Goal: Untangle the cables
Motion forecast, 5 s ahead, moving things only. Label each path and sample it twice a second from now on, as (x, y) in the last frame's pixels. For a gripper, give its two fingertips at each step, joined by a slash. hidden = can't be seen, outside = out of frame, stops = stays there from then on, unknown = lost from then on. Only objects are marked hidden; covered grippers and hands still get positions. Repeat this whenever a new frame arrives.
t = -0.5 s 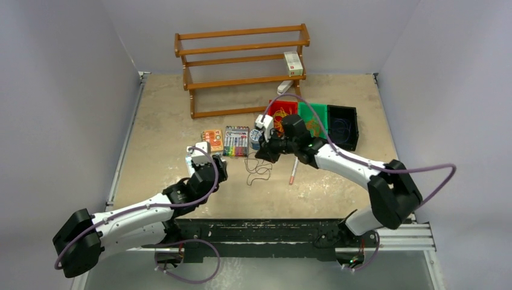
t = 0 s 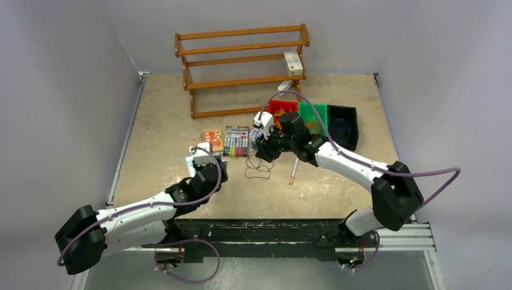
thin dark cable: (258, 166) (258, 167) (258, 168) (258, 169) (258, 168) hidden hidden hidden (340, 129) stops
robot's left gripper: (214, 165)/(225, 164) (215, 165)/(225, 164) (214, 165)/(224, 164) (214, 164)/(224, 163) (214, 164)/(224, 163) (213, 164)/(223, 162) (212, 162)/(223, 161) (215, 156)/(226, 156) stops
robot's right gripper: (256, 155)/(261, 147) (257, 158)/(264, 143) (256, 170)/(262, 155) (255, 170)/(262, 155) (256, 164)/(257, 160) (261, 149)/(261, 149) (314, 119)/(314, 119) (348, 111)/(348, 111) (342, 121)/(342, 121) (348, 123)/(348, 123) (341, 124)/(341, 124)

